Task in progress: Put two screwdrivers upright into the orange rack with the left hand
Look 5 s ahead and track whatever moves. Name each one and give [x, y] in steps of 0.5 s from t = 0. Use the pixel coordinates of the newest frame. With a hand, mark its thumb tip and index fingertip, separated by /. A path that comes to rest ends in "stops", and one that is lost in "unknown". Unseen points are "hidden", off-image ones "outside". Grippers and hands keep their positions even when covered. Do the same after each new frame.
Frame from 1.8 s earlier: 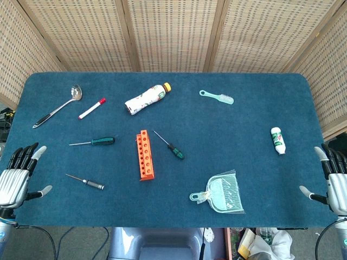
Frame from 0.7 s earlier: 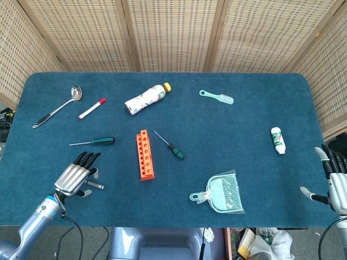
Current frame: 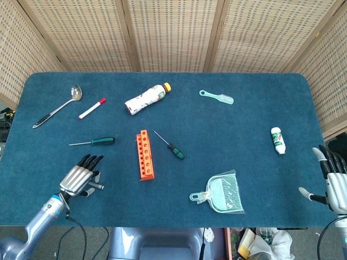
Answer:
small black and silver screwdriver: [87, 182] [88, 181] [90, 179] [95, 165] [108, 156] [141, 165] [145, 162] [147, 163] [147, 164] stops
left robot hand: [94, 189]/[97, 181] [97, 188]/[100, 182] [98, 187]/[101, 180] [97, 171]/[100, 163] [105, 160]/[107, 151] [138, 167]/[141, 158] [143, 163]/[145, 154] [145, 164]/[147, 155] [145, 164]/[147, 156] [146, 165]/[148, 156] [148, 167]/[149, 158]

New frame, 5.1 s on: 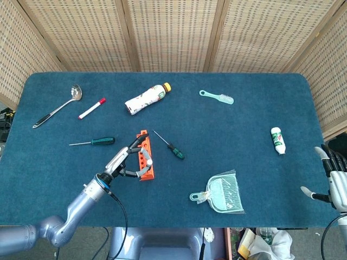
left robot hand: [148, 167]/[149, 159] [149, 168]/[150, 160] [149, 170]/[150, 162] [149, 171]/[150, 162] [144, 180]/[147, 140] [123, 174]/[147, 155] [127, 178]/[149, 164] [130, 178]/[150, 166] [128, 177]/[149, 161] [118, 171]/[134, 145] [99, 156]/[104, 127]

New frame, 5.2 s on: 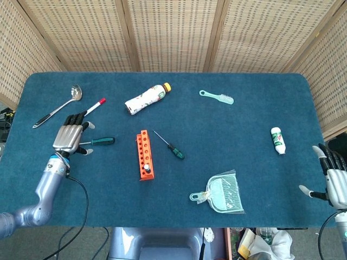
large green-handled screwdriver: [95, 142] [95, 142] [95, 142] [96, 142] [99, 140] [110, 131] [121, 127] [137, 131] [138, 130] [140, 130] [141, 130]
left robot hand: [93, 151]/[94, 128] [101, 149]/[101, 132] [105, 148]/[105, 133] [107, 145]/[107, 135] [108, 143]/[108, 134] [114, 134]/[114, 123] [122, 131]/[123, 119] [138, 135]/[140, 122] [139, 135]/[141, 122] [142, 134]/[143, 121] [143, 134]/[144, 122]
right robot hand: [300, 186]/[313, 146] [301, 184]/[315, 145] [302, 183]/[316, 144] [304, 182]/[319, 143] [304, 182]/[319, 143] [303, 183]/[318, 144] [304, 182]/[320, 143] [305, 182]/[321, 143] stops

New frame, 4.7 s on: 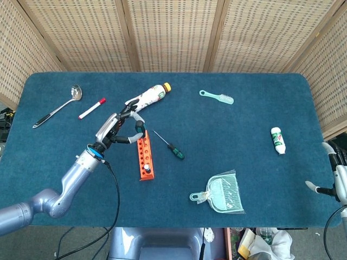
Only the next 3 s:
large green-handled screwdriver: [141, 129] [142, 131] [142, 136] [142, 139] stops
left robot hand: [142, 134]/[144, 122] [143, 134]/[144, 122] [144, 141]/[146, 130] [143, 144]/[145, 133] [143, 145]/[145, 134] [141, 149]/[143, 122] [110, 149]/[106, 111]

